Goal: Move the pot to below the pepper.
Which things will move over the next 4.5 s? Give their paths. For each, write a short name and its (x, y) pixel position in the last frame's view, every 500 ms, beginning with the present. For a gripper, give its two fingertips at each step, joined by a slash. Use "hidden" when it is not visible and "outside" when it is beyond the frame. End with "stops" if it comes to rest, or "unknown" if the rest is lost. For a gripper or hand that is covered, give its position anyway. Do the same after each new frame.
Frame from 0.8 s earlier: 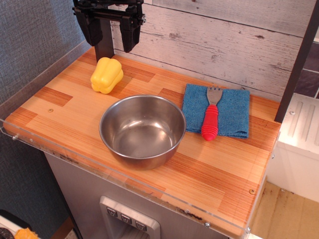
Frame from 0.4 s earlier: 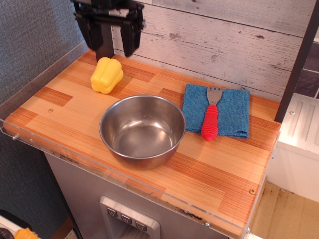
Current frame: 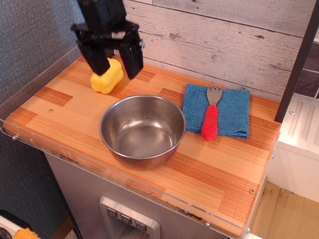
steel pot: (143, 131) (143, 132) (144, 132) (156, 138) (145, 131) (96, 89) (59, 95) (60, 99) (61, 101) (61, 102)
black gripper: (101, 74)/(132, 78) (94, 103)/(124, 113) (105, 121)/(133, 134) (113, 125)/(124, 132) (104, 115)/(111, 121) (53, 79)/(60, 84) (19, 84)/(27, 89) (20, 85)/(32, 89) (23, 71)/(49, 79) (47, 62)/(80, 72)

